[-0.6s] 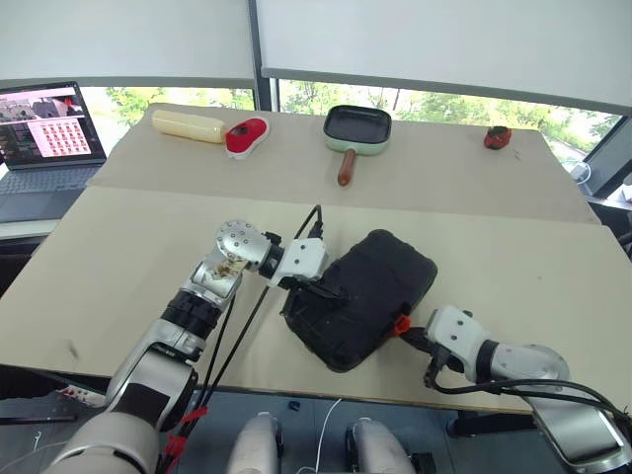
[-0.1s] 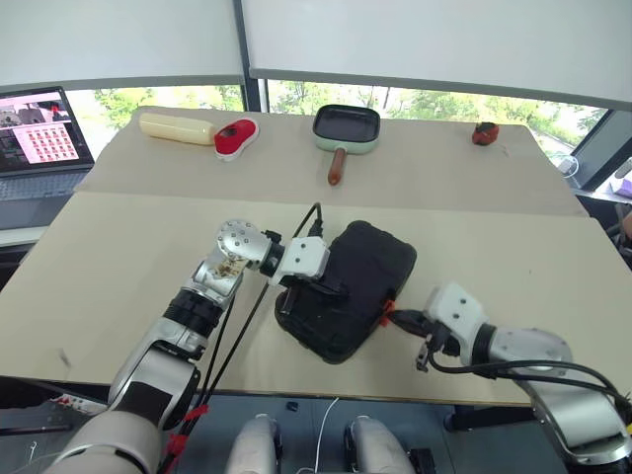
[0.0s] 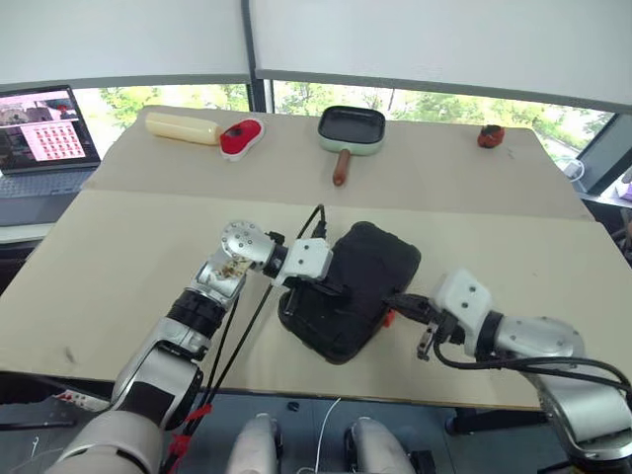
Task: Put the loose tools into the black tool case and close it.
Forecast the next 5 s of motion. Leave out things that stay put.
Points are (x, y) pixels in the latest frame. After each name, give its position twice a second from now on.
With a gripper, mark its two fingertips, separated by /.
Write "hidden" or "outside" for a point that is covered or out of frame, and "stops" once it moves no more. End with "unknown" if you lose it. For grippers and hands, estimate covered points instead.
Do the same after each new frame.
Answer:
black tool case with red latch: (350, 292) (348, 292) (346, 292) (341, 290) (339, 289) (337, 288) (332, 287) (330, 286) (334, 286) stops
left gripper: (349, 295)/(352, 290) (348, 297)/(351, 292) (347, 298)/(350, 293) (345, 295)/(348, 290) (341, 294)/(344, 289) (336, 294)/(339, 289) (332, 293)/(335, 288) (331, 292)/(334, 287) (333, 292)/(336, 288) (336, 293)/(339, 288) (339, 293)/(342, 288)
right gripper: (383, 301)/(385, 298) (385, 315)/(387, 312) (385, 325)/(387, 323) (378, 319)/(382, 315) (377, 316)/(387, 303) (376, 312)/(391, 291) (372, 310)/(386, 289) (369, 310)/(379, 294) (373, 312)/(382, 299) (380, 314)/(385, 306) (386, 316)/(388, 313)

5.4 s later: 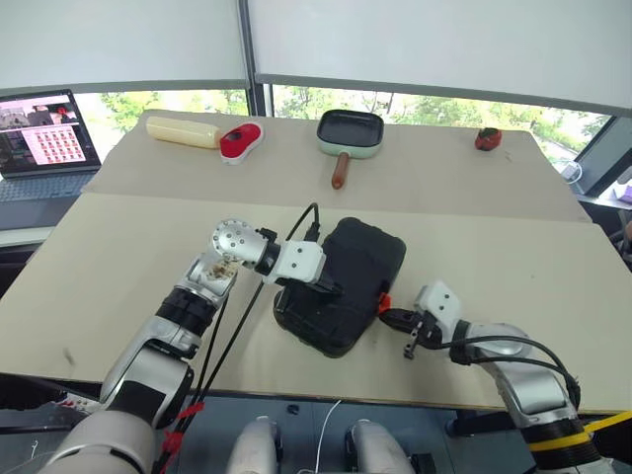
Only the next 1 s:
right gripper: (378, 317)/(380, 314) (374, 312)/(376, 309) (392, 316)/(394, 314)

